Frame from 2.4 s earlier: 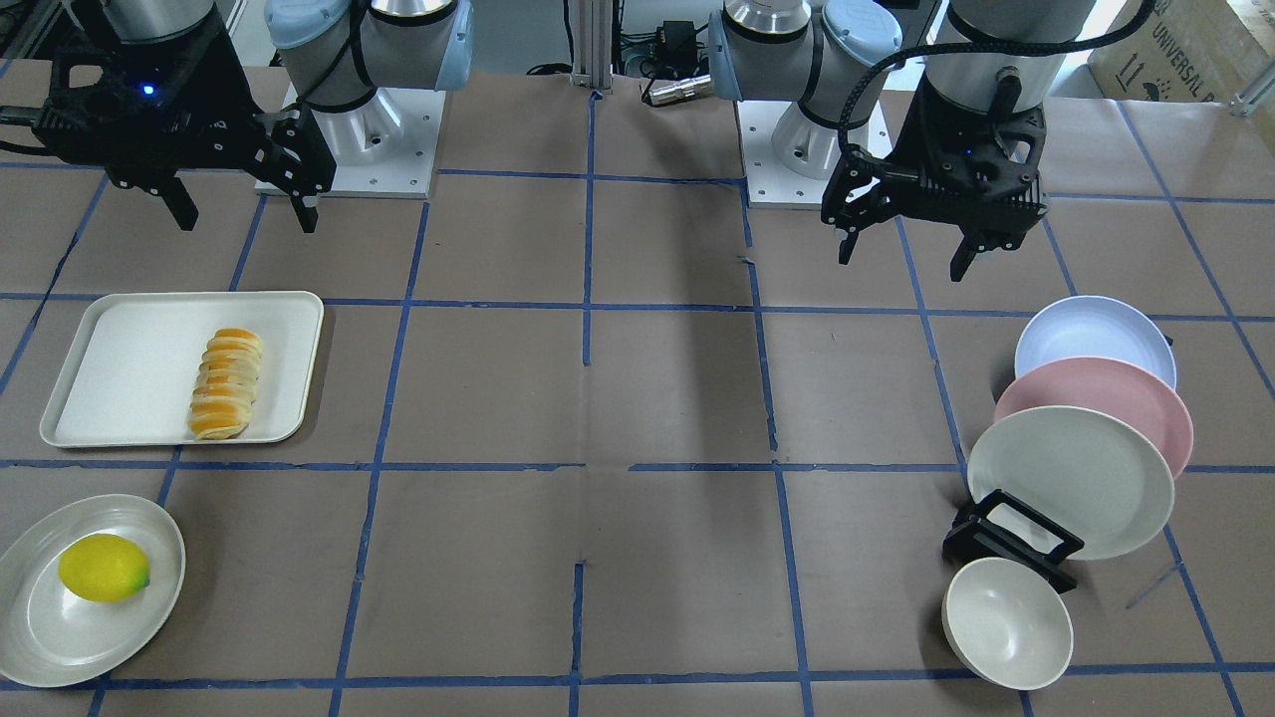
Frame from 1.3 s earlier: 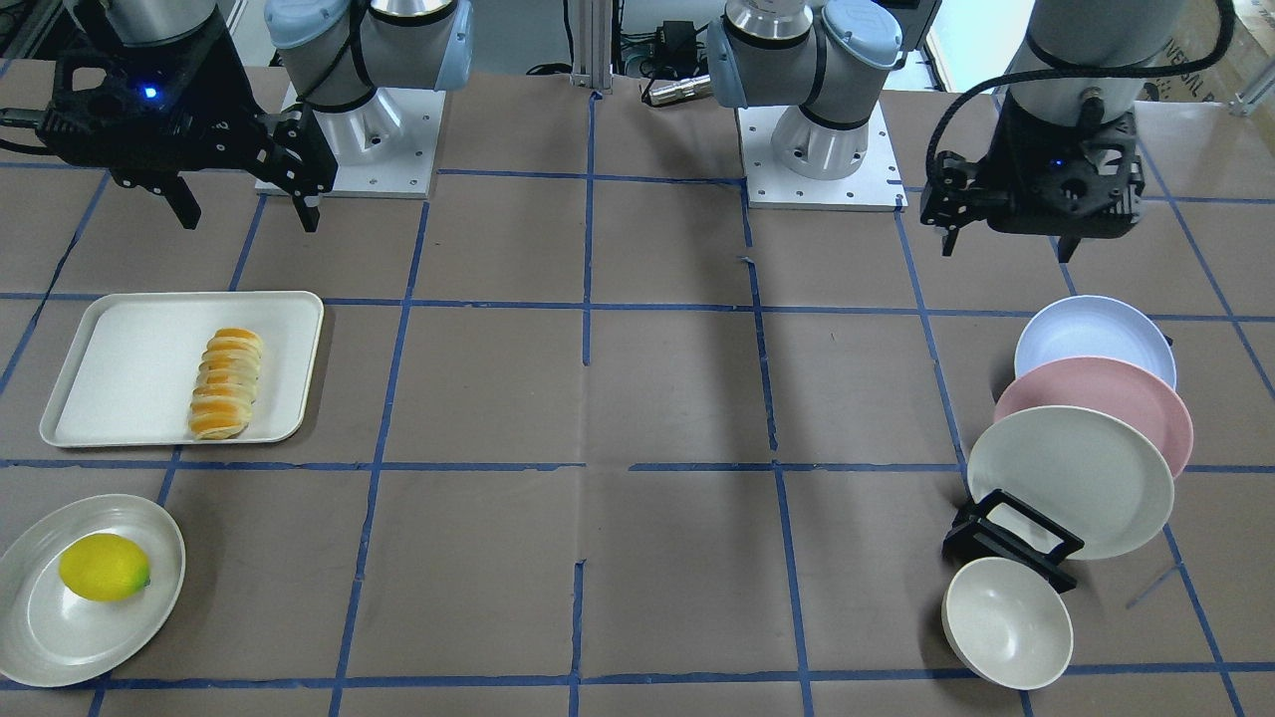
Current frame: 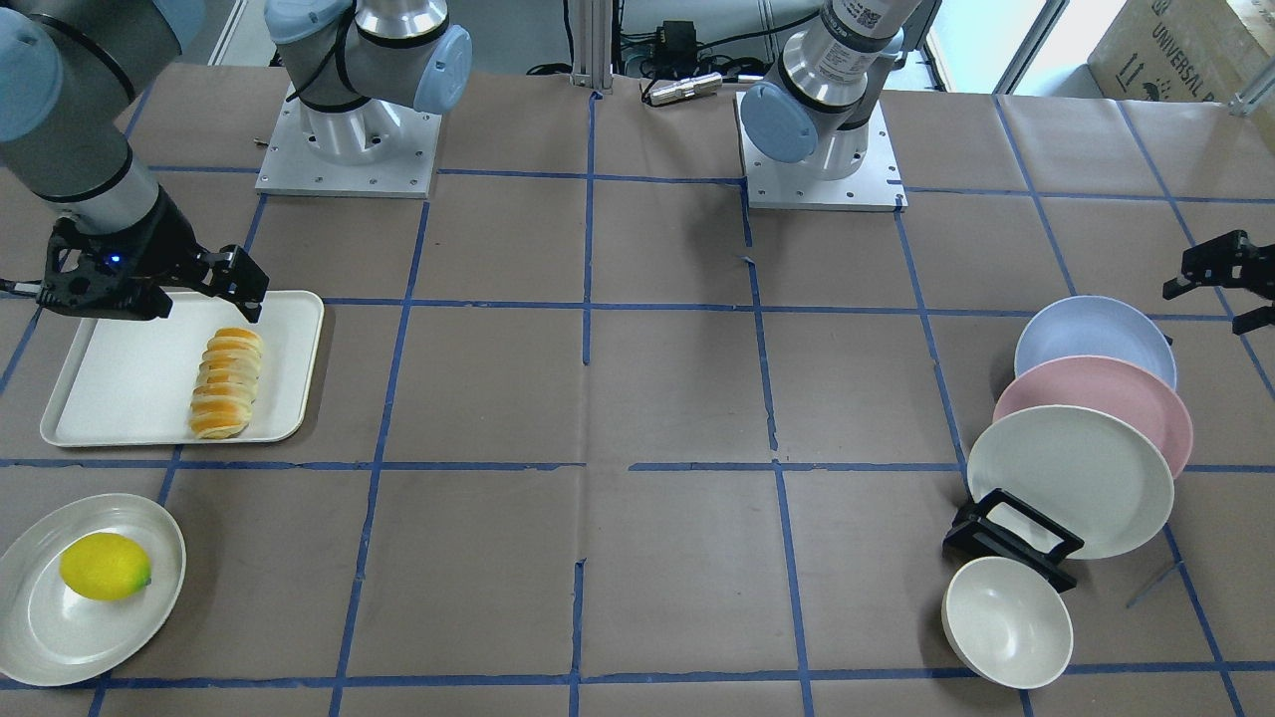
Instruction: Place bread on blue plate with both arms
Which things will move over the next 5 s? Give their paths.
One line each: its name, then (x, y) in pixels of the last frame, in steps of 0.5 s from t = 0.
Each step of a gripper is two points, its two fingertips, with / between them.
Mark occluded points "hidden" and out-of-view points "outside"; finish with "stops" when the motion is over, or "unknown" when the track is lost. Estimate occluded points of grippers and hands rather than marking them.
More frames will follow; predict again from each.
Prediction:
ridged bread loaf: (227, 382) (227, 382) (227, 382) (227, 382) (227, 382) (226, 382) (221, 377) (202, 332) (183, 287) (226, 267) (310, 264)
blue plate: (1096, 364) (1096, 364) (1096, 364) (1096, 364) (1099, 364) (1103, 364) (1102, 353) (1073, 276) (1044, 198) (920, 224) (733, 319)
robot's left gripper: (1234, 325)/(1169, 294) (1213, 389)/(1156, 357) (1197, 415)/(1145, 383) (1170, 423)/(1123, 391) (1165, 422)/(1126, 396) (1149, 416)/(1137, 408) (1176, 396)/(1172, 394) (1190, 328)/(1187, 326) (1169, 205)/(1165, 202) (992, 272)/(988, 270) (797, 347)/(792, 347)
robot's right gripper: (255, 318)/(172, 313) (280, 337)/(204, 333) (252, 357)/(178, 358) (264, 373)/(193, 378) (267, 387)/(202, 391) (247, 393)/(218, 395) (233, 395)/(215, 395) (229, 378)/(207, 378) (191, 303)/(163, 302) (261, 261)/(230, 259) (333, 261)/(304, 261)

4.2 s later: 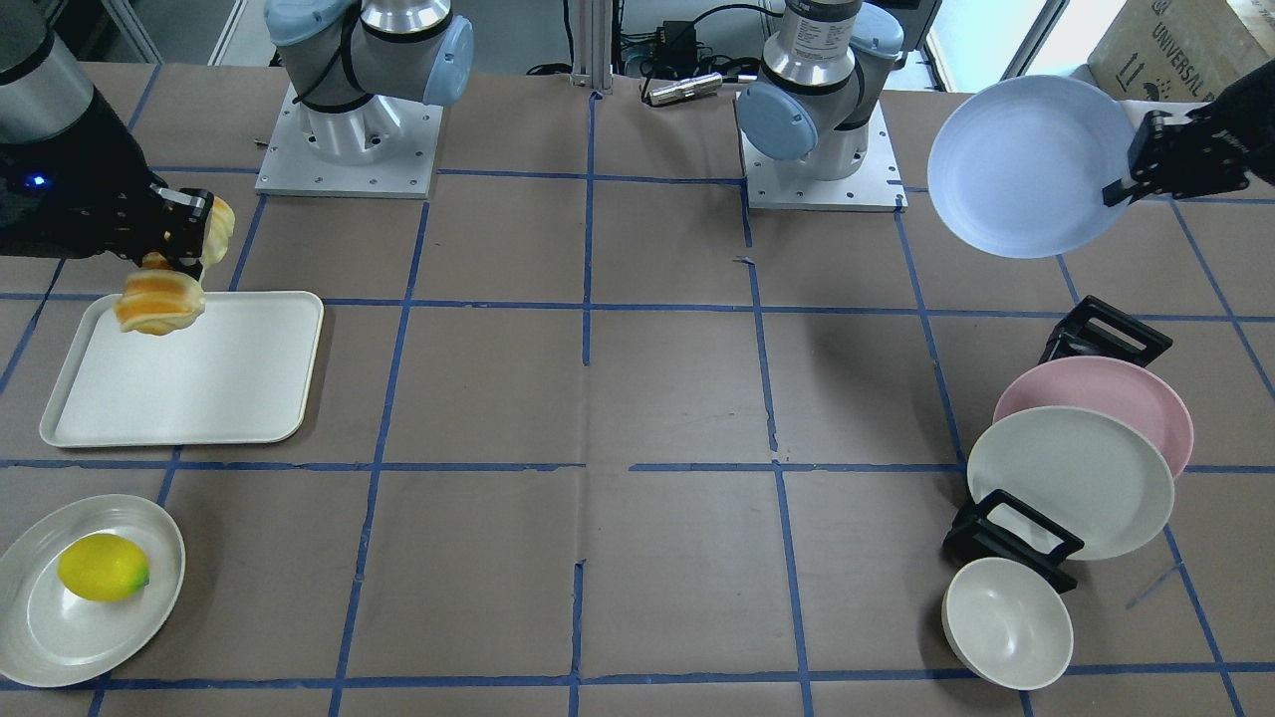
ridged bread loaf: (175, 269) (260, 266) (343, 264) (399, 287) (456, 311) (530, 333) (605, 356) (637, 372) (636, 383) (632, 395) (632, 398)
blue plate: (1032, 167) (845, 262) (665, 354) (652, 382) (640, 408) stops
robot's left gripper: (1108, 205)/(1104, 203) (910, 313)/(906, 312) (740, 366)/(736, 365) (707, 400)/(674, 397) (815, 412)/(744, 393) (953, 356)/(876, 338) (1026, 294)/(930, 279) (1012, 289)/(914, 279) stops
robot's right gripper: (198, 279)/(169, 278) (297, 258)/(266, 256) (351, 275)/(327, 276) (399, 294)/(380, 296) (463, 327)/(444, 330) (553, 355)/(535, 358) (617, 372)/(601, 376) (645, 381)/(630, 386) (647, 388)/(632, 393) (666, 378)/(618, 394) (674, 375)/(614, 395)

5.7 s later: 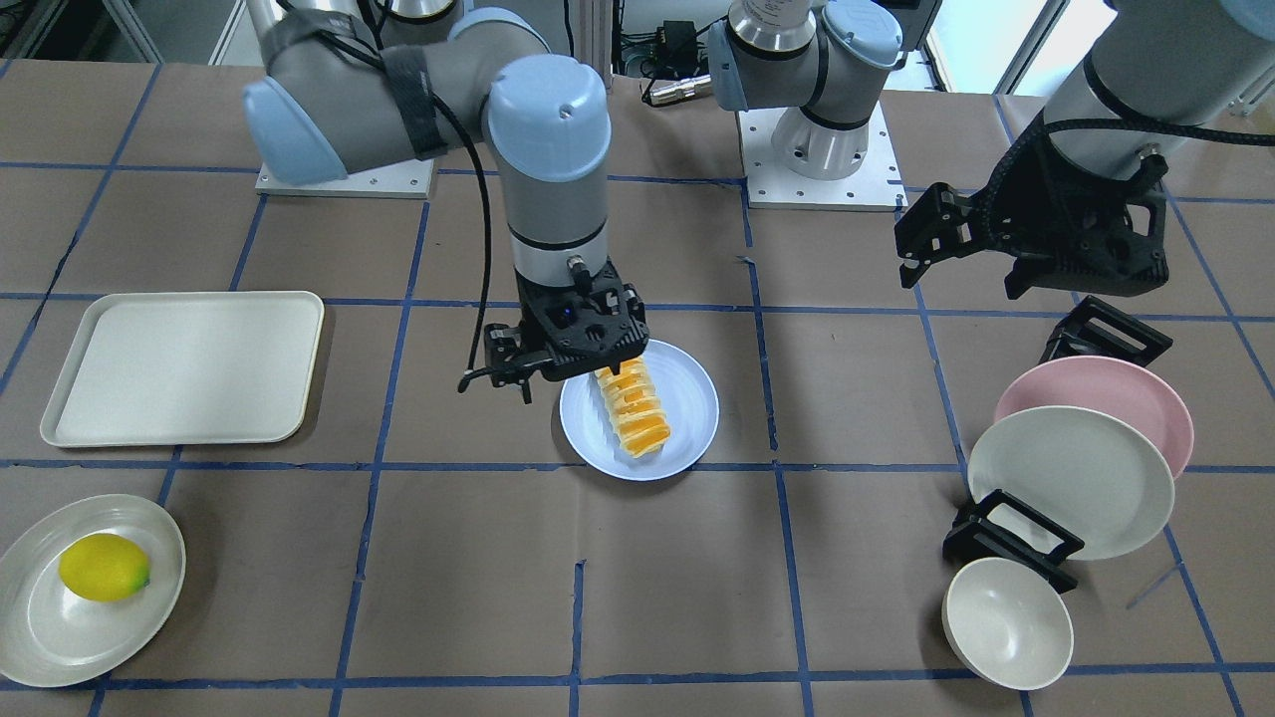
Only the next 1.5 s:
robot's left gripper: (1003, 290)/(907, 280) (977, 283)/(881, 278) (952, 281)/(857, 279) (950, 282)/(855, 280)
robot's right gripper: (610, 370)/(530, 395) (445, 333)/(335, 349) (342, 248)/(226, 257) (360, 181)/(256, 193)

